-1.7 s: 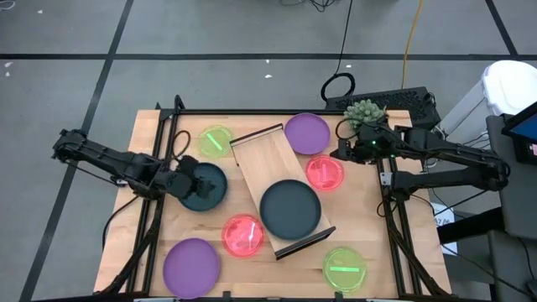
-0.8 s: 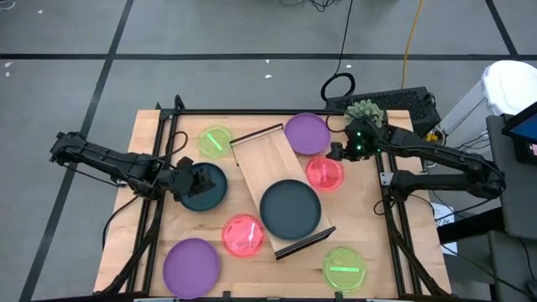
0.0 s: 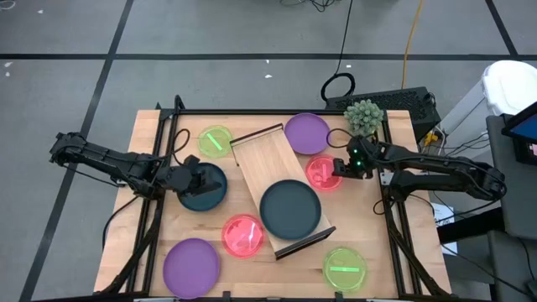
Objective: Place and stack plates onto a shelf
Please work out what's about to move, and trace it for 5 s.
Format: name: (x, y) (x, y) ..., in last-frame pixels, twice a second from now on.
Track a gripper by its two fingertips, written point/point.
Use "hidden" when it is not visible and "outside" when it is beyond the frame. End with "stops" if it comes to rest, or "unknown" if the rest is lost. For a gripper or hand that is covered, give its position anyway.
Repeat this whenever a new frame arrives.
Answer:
translucent pink plate: (325, 173) (328, 174) (331, 174) (331, 174) (328, 174) (325, 178) (321, 161) (316, 144) (305, 131) (284, 129) (268, 146)
robot's right gripper: (332, 174)/(341, 176) (333, 171)/(341, 173) (343, 170)/(352, 171) (343, 176)/(351, 177) (343, 176)/(347, 176) (340, 175)/(340, 175) (337, 163)/(337, 163) (337, 147)/(337, 147) (327, 130)/(327, 130) (303, 128)/(303, 128) (287, 143)/(287, 143)

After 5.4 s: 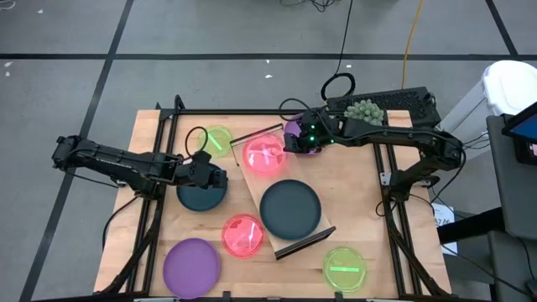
robot's left gripper: (223, 179)/(228, 179) (223, 178)/(228, 179) (226, 180)/(230, 181) (225, 186)/(230, 187) (221, 206)/(226, 209) (220, 220)/(228, 223) (220, 221)/(229, 225) (223, 223)/(232, 227) (222, 224)/(231, 228) (223, 224)/(232, 228) (226, 226)/(231, 228)
robot's right gripper: (284, 149)/(284, 149) (286, 149)/(286, 149) (285, 149)/(287, 149) (289, 147)/(293, 147) (297, 144)/(301, 143) (304, 144)/(307, 142) (314, 149)/(315, 145) (316, 155)/(317, 151) stops

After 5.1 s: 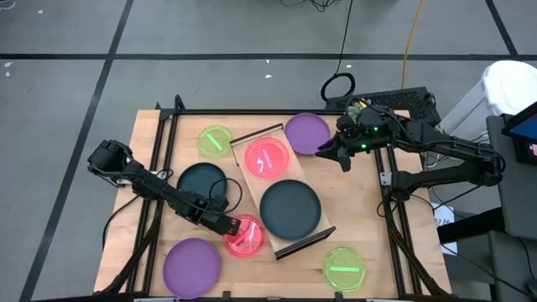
translucent pink plate: (244, 236) (246, 236) (245, 240) (236, 240) (231, 234) (237, 217) (244, 182) (252, 140) (263, 130) (269, 138) (270, 146)
robot's left gripper: (227, 226)/(231, 228) (228, 226)/(228, 226) (227, 231)/(227, 231) (218, 229)/(218, 229) (214, 224)/(214, 224) (214, 218)/(214, 218) (229, 177)/(229, 177) (230, 139)/(230, 139) (244, 132)/(244, 132) (246, 139)/(246, 139) (249, 147)/(249, 147)

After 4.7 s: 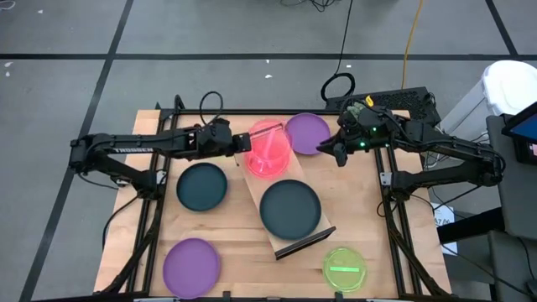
translucent pink plate: (269, 142) (271, 148) (270, 153) (269, 156) stops
robot's left gripper: (248, 142)/(248, 142) (250, 149)/(250, 149) (247, 154)/(247, 154) (246, 155)/(248, 154) (244, 155)/(247, 155) (245, 163)/(248, 163) (244, 169)/(246, 169) (240, 167)/(242, 169) (239, 181)/(240, 182) (234, 200)/(235, 203) (216, 215)/(216, 218)
robot's right gripper: (317, 148)/(319, 144) (317, 148)/(320, 144) (318, 144)/(320, 140) (318, 145)/(321, 141) (320, 147)/(322, 142) (320, 148)/(323, 144) (320, 154)/(322, 152) (321, 167)/(324, 166) (337, 195)/(339, 192) (342, 198)/(344, 194) (341, 205)/(343, 201)

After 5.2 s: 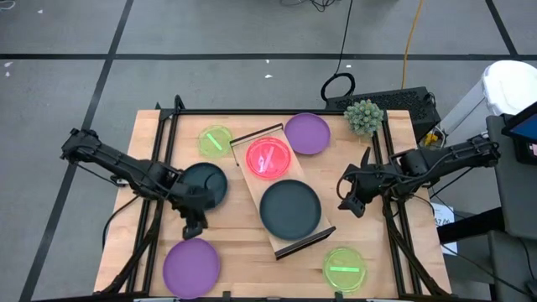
large purple plate: (191, 268) (191, 268) (191, 268) (191, 268) (189, 266) (200, 264) (216, 248) (229, 228) (242, 207) (251, 191) (255, 183)
robot's left gripper: (207, 225)/(207, 228) (197, 231)/(195, 240) (197, 232)/(193, 243) (193, 235)/(190, 241) (192, 237)/(192, 237) (201, 238)/(201, 238) (209, 221)/(209, 221) (220, 199)/(221, 200) (225, 187)/(225, 188) (229, 170)/(230, 171) (230, 168)/(230, 168)
robot's right gripper: (339, 207)/(341, 203) (338, 208)/(340, 204) (338, 208)/(340, 204) (338, 208)/(340, 204) (336, 205)/(339, 202) (329, 185)/(332, 184) (305, 183)/(308, 181) (288, 185)/(291, 182) (279, 183)/(281, 177) (278, 180)/(280, 174) (284, 170)/(284, 169)

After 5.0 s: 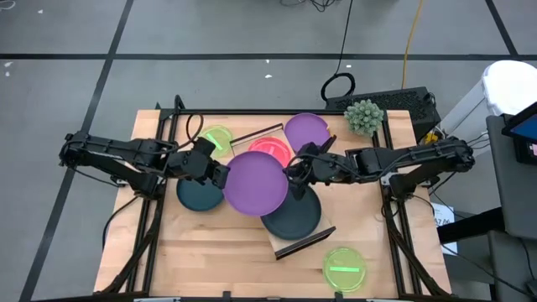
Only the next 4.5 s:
large purple plate: (255, 183) (257, 185) (260, 181) (267, 180) (282, 185) (296, 191) (295, 196) (290, 199) (291, 204) (291, 206)
robot's left gripper: (230, 168)/(230, 168) (232, 167)/(233, 167) (235, 165)/(235, 165) (237, 163)/(243, 166) (241, 155)/(247, 160) (240, 152)/(247, 158) (237, 154)/(244, 160) (235, 155)/(242, 162) stops
robot's right gripper: (284, 170)/(284, 169) (283, 169)/(284, 167) (282, 167)/(285, 164) (285, 167)/(285, 167) (304, 169)/(304, 169) (317, 174)/(317, 174) (313, 181)/(313, 181) (309, 185)/(309, 185) (308, 189)/(308, 189) (308, 191)/(309, 190)

